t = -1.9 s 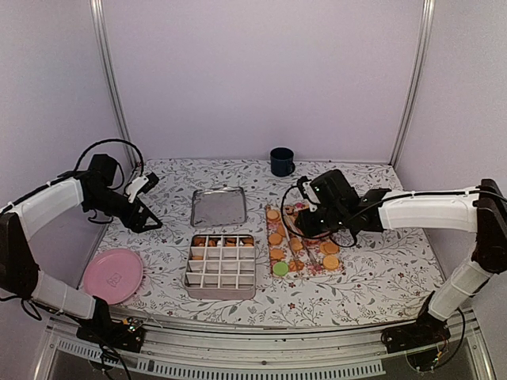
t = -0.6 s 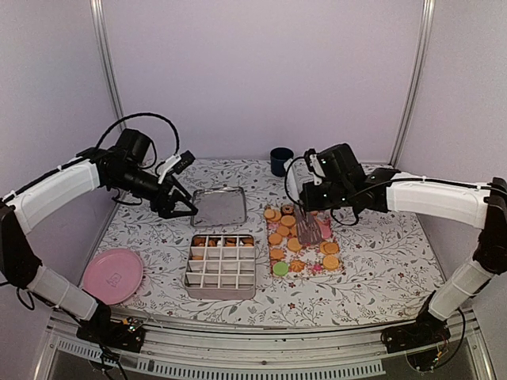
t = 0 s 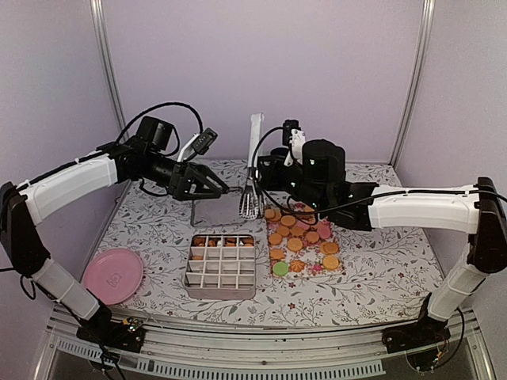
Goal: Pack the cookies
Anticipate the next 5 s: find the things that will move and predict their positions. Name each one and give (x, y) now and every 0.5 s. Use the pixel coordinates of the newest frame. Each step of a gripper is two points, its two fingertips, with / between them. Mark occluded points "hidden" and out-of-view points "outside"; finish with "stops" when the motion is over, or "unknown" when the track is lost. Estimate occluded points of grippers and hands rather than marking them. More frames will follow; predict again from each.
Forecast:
white-handled metal tongs: (253, 168) (241, 158) (234, 152) (229, 158) (230, 169) (238, 184) (240, 188) (241, 189) (242, 190) (258, 190) (288, 198)
robot's left gripper: (228, 190)/(220, 195) (228, 190)/(219, 192) (225, 194)/(222, 195) (219, 198)/(219, 198) (219, 224)/(219, 224) (219, 230)/(219, 230) (217, 234)/(217, 234) (216, 237)/(216, 237) (216, 236)/(216, 237) (218, 218)/(216, 235) (171, 179)/(181, 201)
robot's right gripper: (258, 159)/(258, 160) (245, 149)/(245, 149) (233, 143)/(233, 143) (224, 148)/(243, 145) (242, 168)/(246, 155) (238, 179)/(240, 168) (240, 179)/(240, 172) (241, 188)/(240, 180) (240, 187)/(240, 183) (255, 183)/(258, 179) (289, 194)/(298, 188)

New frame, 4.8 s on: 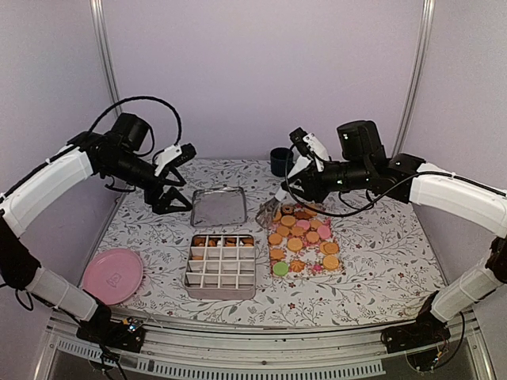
white-handled metal tongs: (286, 191) (291, 210) (296, 224) (295, 222) (294, 215) (288, 214) (294, 224) (295, 224) (294, 218) (285, 208) (255, 213)
round orange cookie: (276, 254) (276, 254) (277, 254) (278, 255) (278, 255) (278, 255) (278, 254) (277, 251) (275, 246) (264, 236) (237, 245)
robot's left gripper: (185, 185)/(192, 209) (164, 186)/(176, 207) (164, 187)/(176, 208) (165, 188)/(177, 208) (165, 188)/(177, 208) (164, 188)/(176, 208) (163, 188)/(176, 209) (163, 188)/(175, 209) (165, 189)/(177, 209) (170, 194)/(180, 212) (161, 209)/(172, 225)
robot's right gripper: (282, 186)/(288, 180) (289, 202)/(299, 196) (291, 206)/(298, 201) (288, 207)/(293, 203) (290, 195)/(295, 192) (286, 193)/(291, 191) (285, 203)/(294, 198) (288, 202)/(293, 200) (286, 193)/(291, 191) (277, 170)/(282, 168) (218, 183)/(222, 180)

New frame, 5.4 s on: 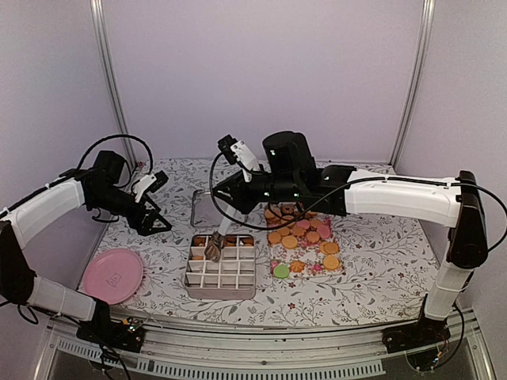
white-handled metal tongs: (229, 218) (229, 220) (231, 221) (286, 253) (299, 263) (299, 264) (298, 264) (293, 262) (271, 240) (261, 238) (255, 239)
robot's left gripper: (160, 211)/(170, 227) (160, 211)/(171, 228) (171, 218)/(177, 233) (187, 241)/(191, 257) (196, 235)/(201, 254) (198, 235)/(203, 261) (197, 233)/(200, 260) (198, 228)/(199, 255) (214, 210)/(209, 235) (218, 227)/(215, 241) (220, 233)/(218, 237)
robot's right gripper: (213, 192)/(218, 188) (211, 197)/(217, 192) (213, 191)/(219, 186) (217, 175)/(222, 171) (259, 209)/(267, 205) (296, 242)/(303, 236) (300, 263)/(302, 259) (302, 259)/(302, 259) (285, 234)/(285, 234) (267, 237)/(267, 237) (256, 235)/(256, 235)

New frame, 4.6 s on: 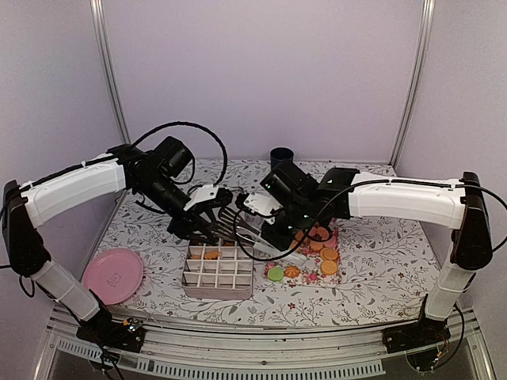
white-handled metal tongs: (259, 240) (254, 238) (257, 233) (263, 202) (250, 172) (247, 162) (245, 159) (245, 163) (249, 167) (295, 177) (310, 216)
robot's left gripper: (218, 230)/(214, 243) (219, 237)/(219, 238) (216, 236)/(216, 236) (219, 192)/(219, 192) (216, 181)/(216, 181) (211, 172)/(211, 172) (208, 170)/(208, 170) (208, 173)/(208, 173) (203, 179)/(201, 178) (165, 188)/(174, 196) (155, 209)/(166, 220)
robot's right gripper: (264, 236)/(264, 236) (255, 235)/(256, 234) (251, 224)/(256, 219) (301, 150)/(324, 146) (299, 160)/(311, 160) (261, 158)/(271, 160) (251, 151)/(256, 155) (251, 154)/(256, 157) (257, 156)/(262, 158) (301, 164)/(310, 163) (308, 208)/(319, 202)

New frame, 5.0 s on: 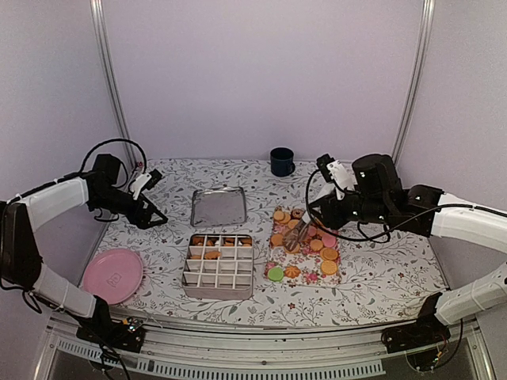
white-handled metal tongs: (310, 216) (303, 237) (302, 241) (308, 243) (307, 238) (286, 216) (296, 234) (296, 237) (298, 239) (309, 241) (307, 238)
robot's right gripper: (308, 208)/(319, 202) (293, 235)/(305, 225) (291, 238)/(303, 228) (297, 242)/(308, 232) (296, 236)/(306, 228) (271, 211)/(280, 204) (284, 231)/(291, 224) (280, 232)/(291, 224) (284, 236)/(296, 228) (297, 239)/(308, 232) (296, 234)/(306, 228)

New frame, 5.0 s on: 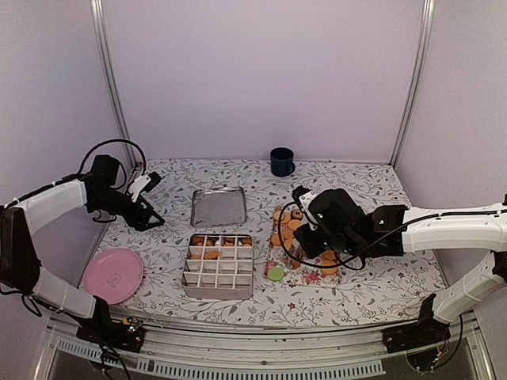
white-handled metal tongs: (307, 237) (310, 238) (276, 212) (237, 212) (232, 218) (234, 222) (233, 221) (232, 219) (232, 220) (234, 219) (238, 215)
orange swirl cookie: (295, 263) (298, 264) (260, 236) (225, 239) (221, 246) (224, 250) stops
robot's right gripper: (296, 234)/(306, 228) (298, 235)/(307, 229) (277, 206)/(287, 200) (224, 209)/(233, 202) (222, 215)/(230, 208) (226, 219)/(234, 213) (225, 219)/(234, 212) (224, 218)/(234, 209) (224, 218)/(233, 210) (227, 222)/(235, 213) (228, 217)/(234, 211)

